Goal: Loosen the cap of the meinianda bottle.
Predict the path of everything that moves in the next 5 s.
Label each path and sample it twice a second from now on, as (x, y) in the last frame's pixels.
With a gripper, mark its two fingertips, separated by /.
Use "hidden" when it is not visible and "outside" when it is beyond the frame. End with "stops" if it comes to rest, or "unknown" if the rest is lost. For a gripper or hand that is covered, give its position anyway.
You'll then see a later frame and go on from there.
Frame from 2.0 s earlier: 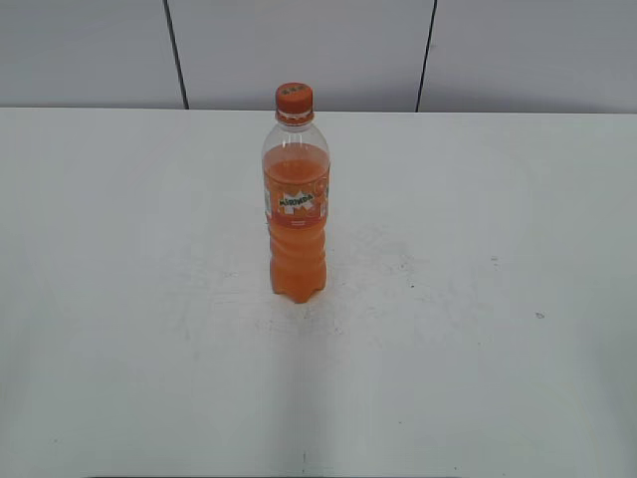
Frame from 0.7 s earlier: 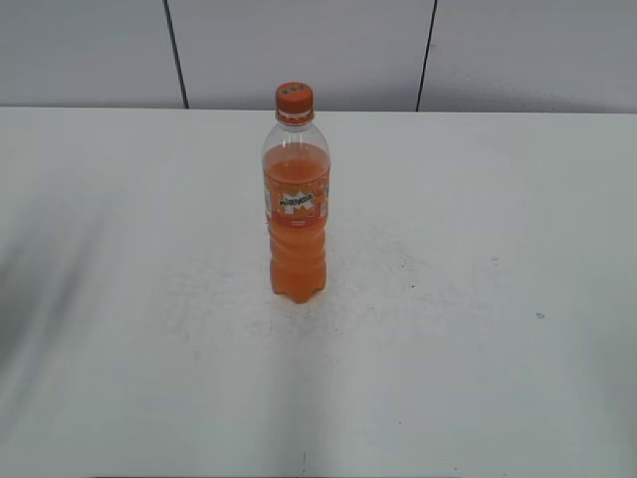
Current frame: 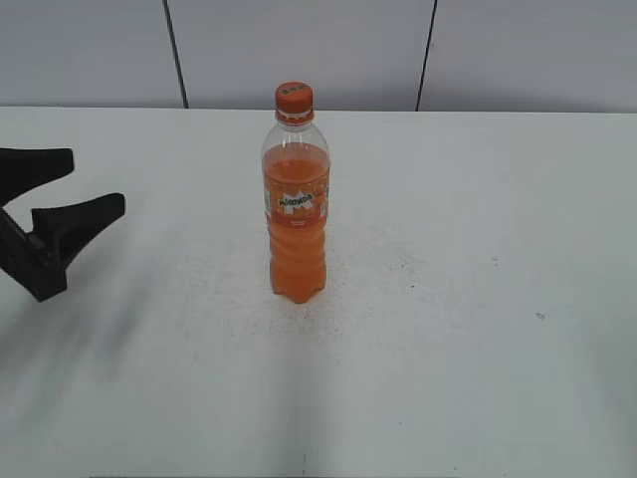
robot's left gripper: (70, 159)/(108, 188) (147, 180)/(159, 218) (226, 181)/(232, 226) (295, 201)/(297, 241) (328, 210)/(332, 245) (329, 211)/(332, 237) stops
robot's right gripper: outside outside outside outside outside outside outside outside outside (581, 33)/outside (355, 24)/(417, 45)

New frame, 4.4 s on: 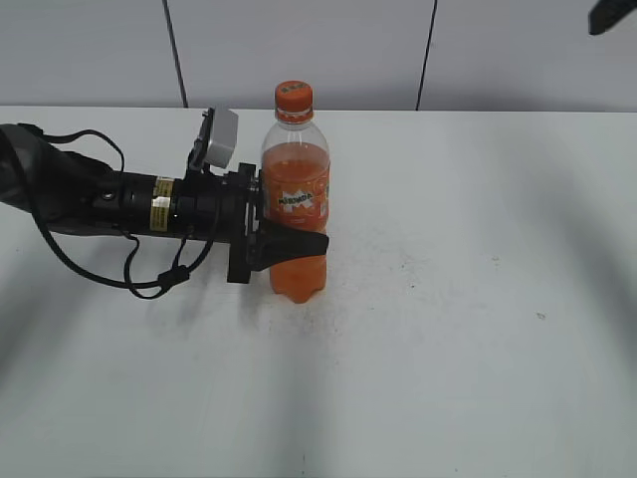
robot's right gripper: (606, 38)/outside (377, 28)/(438, 48) (280, 57)/(343, 75) (261, 101)/(321, 112) (271, 101)/(327, 109) (268, 92)/(321, 100) (273, 93)/(318, 100) (275, 94)/(313, 99) (276, 95)/(313, 100) (276, 97)/(312, 101) (278, 101)/(310, 104)

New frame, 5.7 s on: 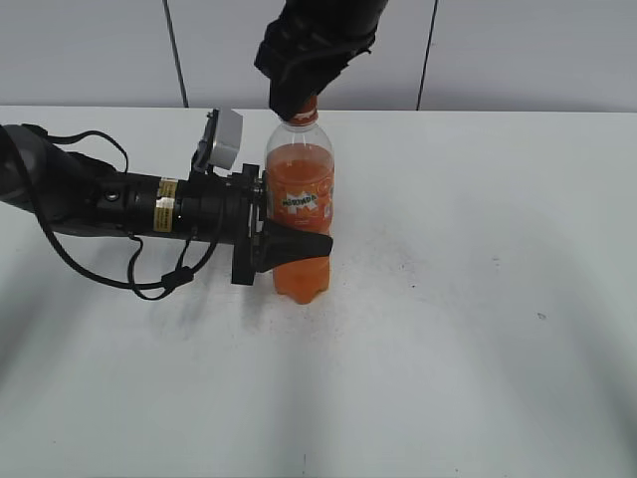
orange Mirinda soda bottle: (301, 198) (301, 199) (302, 202) (302, 204) (302, 205) (302, 207) (302, 208) stops
orange bottle cap: (299, 99) (300, 100) (302, 101) (302, 103) (301, 104) (301, 104) (301, 104) (301, 104) (305, 102) (353, 86) (401, 70)
robot's left gripper: (333, 212)/(336, 239) (333, 214)/(336, 241) (335, 217)/(337, 245) (336, 219)/(337, 247) (336, 223)/(336, 251) (336, 224)/(336, 252) (336, 223)/(336, 251) (337, 223)/(336, 252) (337, 227)/(336, 255) stops
robot's right gripper: (284, 112)/(302, 97) (293, 118)/(293, 94) (298, 118)/(293, 92) (306, 118)/(290, 92) (304, 119)/(285, 94) (306, 118)/(283, 94) (308, 112)/(283, 88) (303, 112)/(289, 85) (300, 112)/(291, 85) (282, 81)/(275, 53) (322, 71)/(328, 46)

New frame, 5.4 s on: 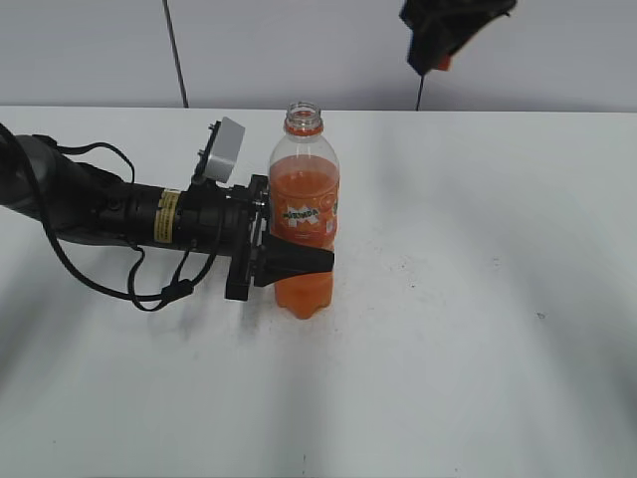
orange bottle cap: (435, 59) (520, 191) (558, 243) (558, 255) (552, 266) (548, 274) stops
robot's left gripper: (338, 229)/(338, 257) (338, 229)/(338, 257) (338, 229)/(338, 257) (338, 228)/(338, 256) (338, 228)/(338, 256) (338, 222)/(340, 249) (331, 227)/(336, 265) (332, 145)/(335, 188) outside/(325, 45) outside outside/(63, 106)
robot's right gripper: (414, 68)/(433, 55) (503, 191)/(524, 187) (543, 260)/(567, 256) (539, 267)/(562, 263) (529, 272)/(569, 267) (523, 253)/(571, 250) (536, 193)/(586, 190) (543, 178)/(594, 176) (564, 137)/(619, 135) (593, 117)/outside (625, 150)/outside

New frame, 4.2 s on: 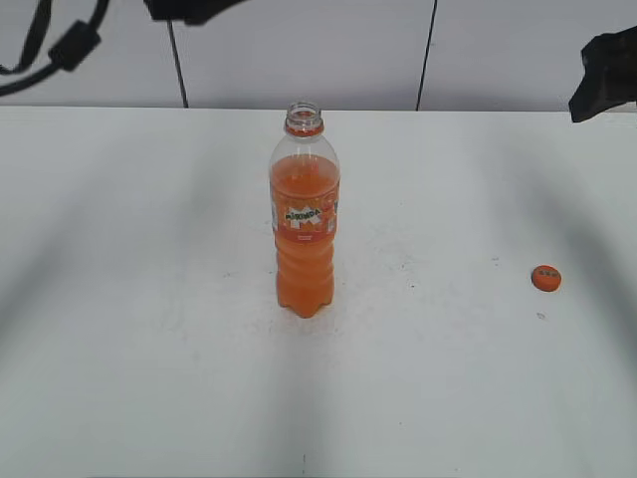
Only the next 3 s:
robot's left gripper: outside outside (3, 151)/(70, 159) outside outside stops
robot's right gripper: (577, 121)/(634, 119) (604, 139)/outside outside outside outside outside outside

